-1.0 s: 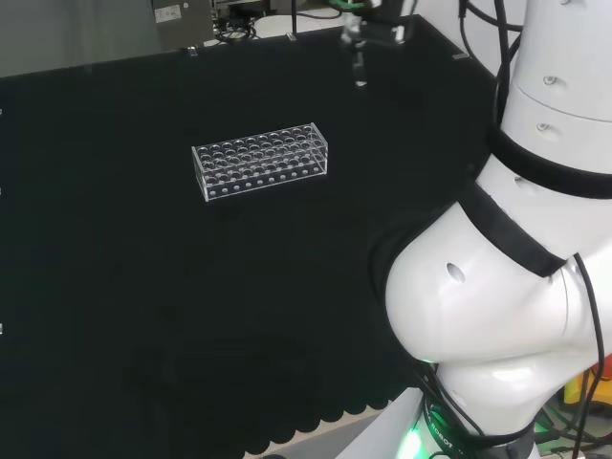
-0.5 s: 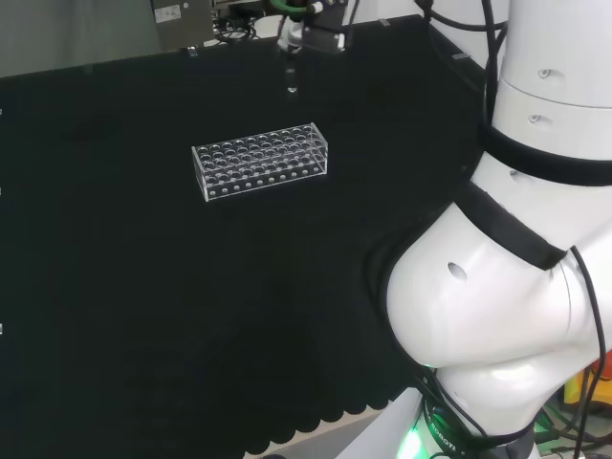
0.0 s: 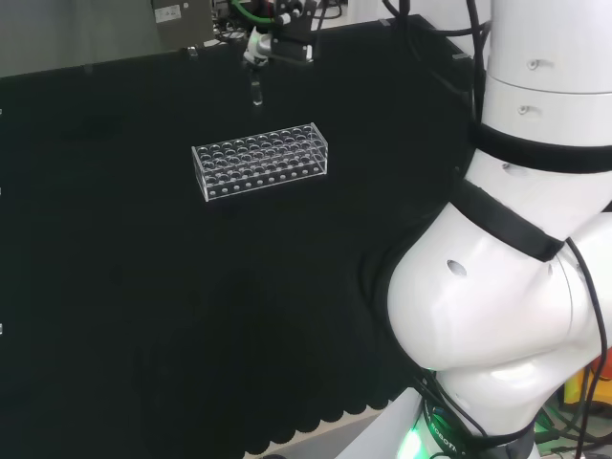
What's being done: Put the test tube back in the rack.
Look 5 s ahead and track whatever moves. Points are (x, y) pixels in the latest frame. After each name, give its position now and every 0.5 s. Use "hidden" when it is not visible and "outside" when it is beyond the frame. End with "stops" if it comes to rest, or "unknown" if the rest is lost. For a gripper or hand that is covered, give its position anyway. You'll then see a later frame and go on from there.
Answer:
clear test tube: (255, 84) (231, 91) (220, 102) (208, 113) (199, 124) (199, 129) (200, 134) (202, 141) (204, 148) stops
robot's hand: (260, 61) (236, 67) (220, 80) (208, 93) (203, 102) (203, 109) (204, 112) (207, 120) (211, 127) (211, 134) (206, 135)

